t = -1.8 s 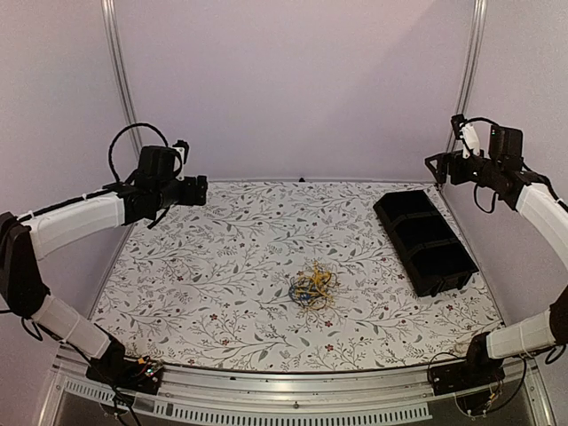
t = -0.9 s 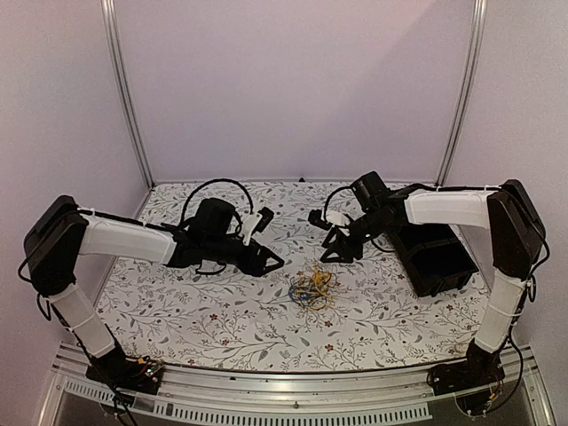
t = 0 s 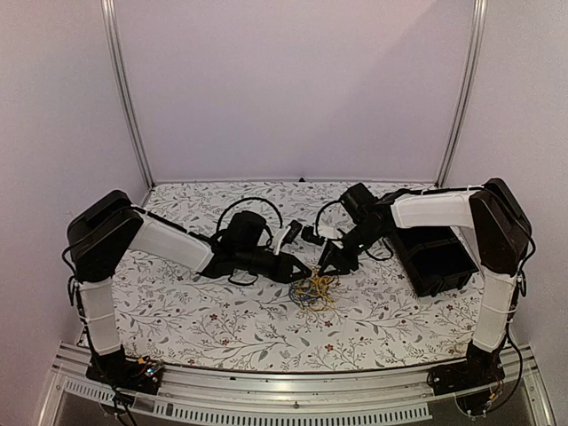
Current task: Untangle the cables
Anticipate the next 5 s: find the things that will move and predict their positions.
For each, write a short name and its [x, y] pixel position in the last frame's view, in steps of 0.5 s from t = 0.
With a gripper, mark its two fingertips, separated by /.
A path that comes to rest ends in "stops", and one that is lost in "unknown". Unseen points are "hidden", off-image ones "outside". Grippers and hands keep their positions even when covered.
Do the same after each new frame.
yellow cable: [315, 287] [312, 279] [304, 224] [267, 100] [263, 74] [275, 117] [286, 150] [298, 152] [323, 159] [360, 170] [397, 180]
blue cable: [305, 295] [303, 295] [307, 296] [314, 289] stops
pale yellow cable with black band: [317, 288] [314, 288] [315, 287] [312, 275] [311, 270] [312, 266] stops
robot's left gripper: [306, 273]/[310, 274] [305, 253]/[305, 253] [294, 195]/[294, 195] [229, 7]/[229, 7] outside [259, 94]/[259, 94] [277, 122]/[277, 122] [284, 125]/[284, 125] [274, 140]/[293, 149] [270, 158]/[291, 167] [270, 160]/[291, 168]
robot's right gripper: [320, 276]/[321, 265] [315, 273]/[320, 248] [304, 275]/[306, 272] [300, 276]/[302, 275] [298, 275]/[302, 271] [316, 251]/[320, 237] [312, 197]/[318, 183] [305, 181]/[310, 174] [341, 154]/[342, 154] [404, 132]/[404, 132] [421, 153]/[422, 153]

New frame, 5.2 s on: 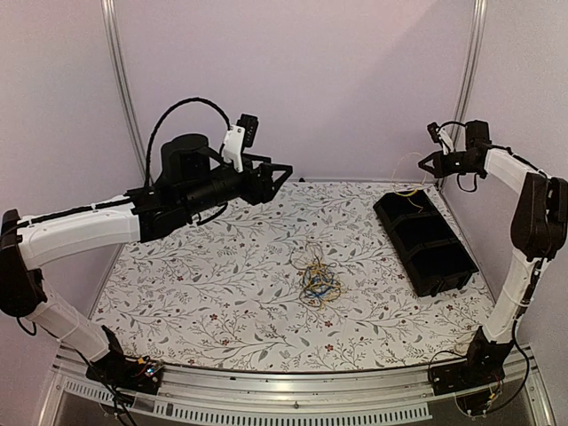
yellow cable: [410, 184] [409, 202] [405, 209] stops
black cable: [317, 283] [317, 283] [317, 283] [317, 283] [317, 283] [311, 280] [301, 275] [291, 269] [257, 168] [235, 172] [268, 221]
black cable: [318, 283] [318, 283] [318, 283] [318, 283] [318, 283] [313, 283] [305, 283] [297, 282] [256, 248] [212, 304] [200, 336]
blue cable: [318, 286] [318, 286] [318, 286] [318, 286] [318, 286] [312, 285] [304, 283] [295, 281] [259, 196] [234, 203] [271, 236]
yellow cable: [320, 284] [320, 284] [320, 284] [320, 284] [320, 284] [316, 284] [308, 284] [300, 284] [261, 220] [222, 250] [265, 269]
pale yellow cable with black band: [312, 264] [312, 264] [312, 264] [312, 264] [312, 264] [310, 265] [305, 267] [301, 268] [298, 264] [305, 263] [307, 265]
robot's left gripper: [271, 162]/[291, 170] [272, 171]/[293, 179] [272, 175]/[292, 183] [274, 204]/[291, 209] [277, 259]/[289, 259] [293, 259]/[293, 259] [285, 245]/[285, 245] [273, 224]/[273, 224] [264, 114]/[264, 114] [202, 9]/[202, 9] [265, 156]/[265, 156]
robot's right gripper: [421, 165]/[421, 165] [421, 189]/[422, 189] [415, 202]/[417, 202] [413, 186]/[423, 182] [337, 226]/[343, 219] [335, 229]/[340, 221] [300, 251]/[305, 235] [288, 269]/[289, 267] [276, 254]/[277, 252] [289, 266]/[291, 264] [309, 232]/[314, 220]

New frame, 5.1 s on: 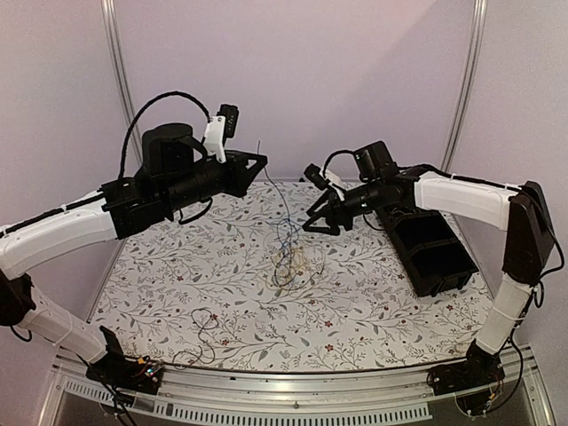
black cable: [282, 234] [276, 230] [270, 207] [263, 176] [260, 165] [255, 164] [263, 194] [263, 204] [263, 215] [258, 214] [253, 216]
blue cable: [287, 243] [278, 247] [272, 232] [268, 213] [267, 205] [270, 216] [278, 239] [277, 249] [276, 258] [272, 258] [270, 257]
yellow cable: [284, 269] [278, 270] [272, 259] [266, 243] [273, 242] [265, 247] [264, 268] [263, 274] [261, 279] [259, 275] [258, 272]
pale yellow cable with black band: [307, 265] [307, 265] [307, 264] [307, 261] [312, 261] [323, 261] [325, 263] [324, 266] [323, 270] [322, 264] [321, 261]
robot's left gripper: [266, 160]/[266, 160] [268, 155]/[268, 155] [268, 117]/[268, 117] [250, 96]/[250, 96] [246, 98]/[246, 98] [229, 57]/[229, 57] [264, 146]/[264, 146] [257, 149]/[257, 149] [254, 147]/[254, 147] [252, 146]/[252, 146] [242, 144]/[242, 144]
robot's right gripper: [305, 228]/[309, 214] [276, 231]/[279, 221] [266, 234]/[266, 234] [281, 242]/[282, 242] [287, 242]/[289, 240] [305, 247]/[310, 245] [317, 220]/[325, 211] [297, 239]/[300, 231] [269, 249]/[274, 235] [266, 243]/[267, 243] [267, 251]/[275, 244]

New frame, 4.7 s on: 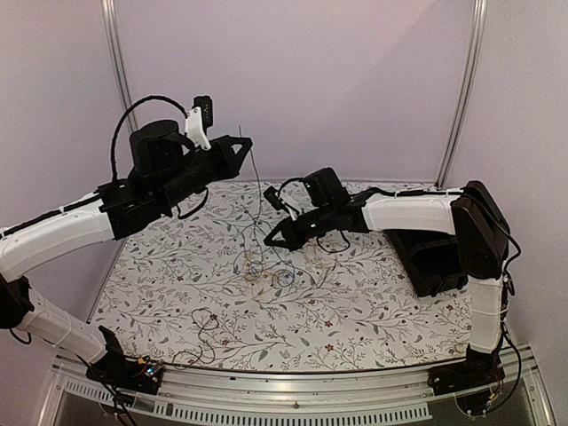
black cable: [256, 213] [252, 217] [253, 221] [252, 222] [246, 174] [205, 152] [230, 164] [268, 174] [256, 174] [237, 173] [265, 169]
blue cable: [271, 257] [270, 257] [270, 259] [271, 259] [280, 254] [290, 250] [291, 253] stops
yellow cable: [258, 272] [258, 272] [258, 273] [258, 274] [267, 271] [275, 266] stops
pale yellow cable with black band: [321, 261] [321, 261] [321, 261] [321, 261] [323, 259] [326, 256] [316, 232] [306, 213] [322, 263] [346, 199] [315, 197]
robot's left gripper: [249, 143]/[249, 143] [238, 148]/[238, 148] [232, 157]/[232, 157] [233, 158]/[233, 158] [221, 119]/[221, 119] [163, 25]/[163, 25] [196, 49]/[196, 49] [244, 87]/[244, 87] [222, 79]/[222, 79] [214, 71]/[214, 71] [240, 76]/[240, 76]
robot's right gripper: [267, 242]/[267, 242] [267, 249]/[274, 240] [252, 231]/[263, 221] [255, 236]/[259, 233] [283, 249]/[284, 249] [310, 249]/[310, 249] [307, 231]/[317, 219] [295, 171]/[303, 154] [327, 260]/[336, 238] [331, 186]/[342, 163] [313, 173]/[313, 153]

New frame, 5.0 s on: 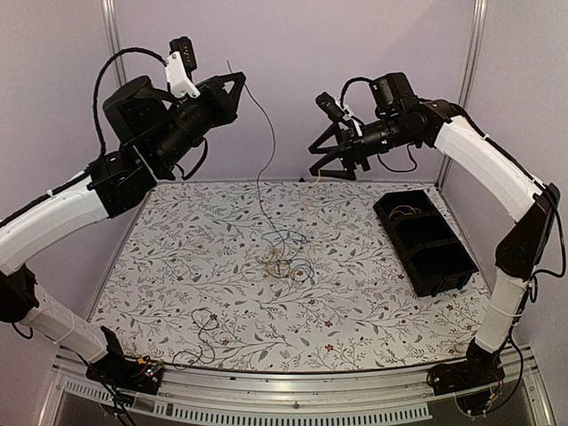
black cable: [267, 169] [275, 180] [278, 186] [274, 185] [277, 186] [287, 177] [331, 133] [374, 132] [417, 146] [429, 186] [428, 225]
pale yellow cable with black band: [312, 197] [305, 196] [298, 194] [296, 192] [299, 193] [302, 200] [295, 266] [294, 278] [296, 273] stops
robot's left gripper: [244, 78]/[244, 78] [269, 93]/[269, 93] [244, 152]/[264, 149] [264, 189]/[284, 198] [278, 177]/[291, 184] [300, 191]/[301, 191] [294, 250]/[294, 250] [288, 260]/[288, 260] [292, 256]/[292, 256] stops
robot's right gripper: [310, 173]/[310, 153] [284, 166]/[287, 158] [286, 160]/[286, 160] [287, 158]/[287, 158] [287, 158]/[287, 158] [291, 155]/[291, 155] [339, 123]/[339, 123] [395, 80]/[396, 80] [433, 120]/[433, 120] [448, 159]/[448, 159] [436, 210]/[436, 210]

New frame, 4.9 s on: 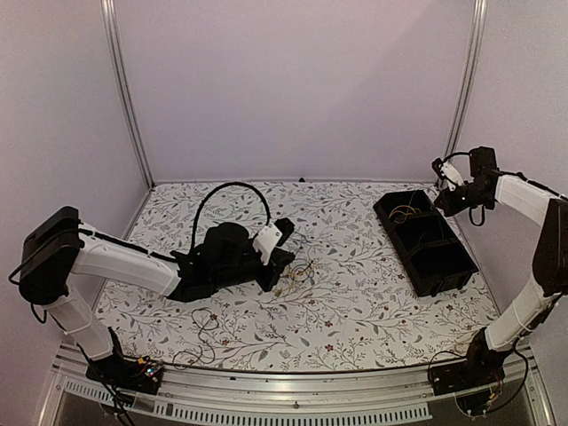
pale yellow cable with black band: [296, 272] [295, 272] [295, 271] [298, 263] [303, 254] [308, 249] [307, 245] [304, 223] [304, 222] [298, 219] [291, 195]
robot's left gripper: [293, 258]/[293, 258] [293, 256]/[293, 256] [289, 259]/[289, 259] [292, 245]/[292, 245] [296, 234]/[296, 234] [297, 223]/[297, 223] [295, 220]/[295, 220] [290, 208]/[290, 208] [289, 207]/[289, 207] [290, 205]/[290, 205] [215, 152]/[215, 152]
robot's right gripper: [436, 204]/[437, 203] [444, 222]/[444, 222] [430, 232]/[432, 230] [429, 214]/[441, 201] [339, 229]/[343, 211] [319, 232]/[319, 219] [325, 225]/[325, 213] [328, 244]/[326, 228] [313, 244]/[312, 223] [300, 232]/[300, 231] [367, 213]/[367, 212]

